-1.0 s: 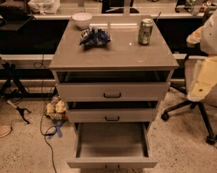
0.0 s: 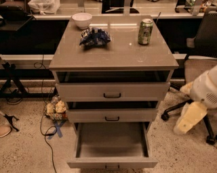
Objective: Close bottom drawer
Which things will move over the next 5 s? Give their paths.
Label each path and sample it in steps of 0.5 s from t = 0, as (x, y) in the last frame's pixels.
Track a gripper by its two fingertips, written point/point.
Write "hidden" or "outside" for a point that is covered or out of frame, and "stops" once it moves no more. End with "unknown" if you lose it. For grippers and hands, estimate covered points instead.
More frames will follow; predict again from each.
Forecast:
robot gripper: (181, 133)/(176, 130) (170, 145)/(166, 142) (159, 158)/(155, 155) (152, 166)/(149, 163) outside outside outside outside outside outside outside

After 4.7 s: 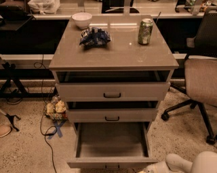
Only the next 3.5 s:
gray drawer with black handle: (112, 145) (112, 143) (112, 141) (112, 133) (112, 133) (112, 130) (112, 127) (112, 125)
robot gripper: outside outside (128, 160)/(129, 158) (126, 155)/(126, 153) (126, 151)/(126, 149) (126, 144)/(127, 142) (124, 138)/(125, 136) (122, 133)/(124, 131)

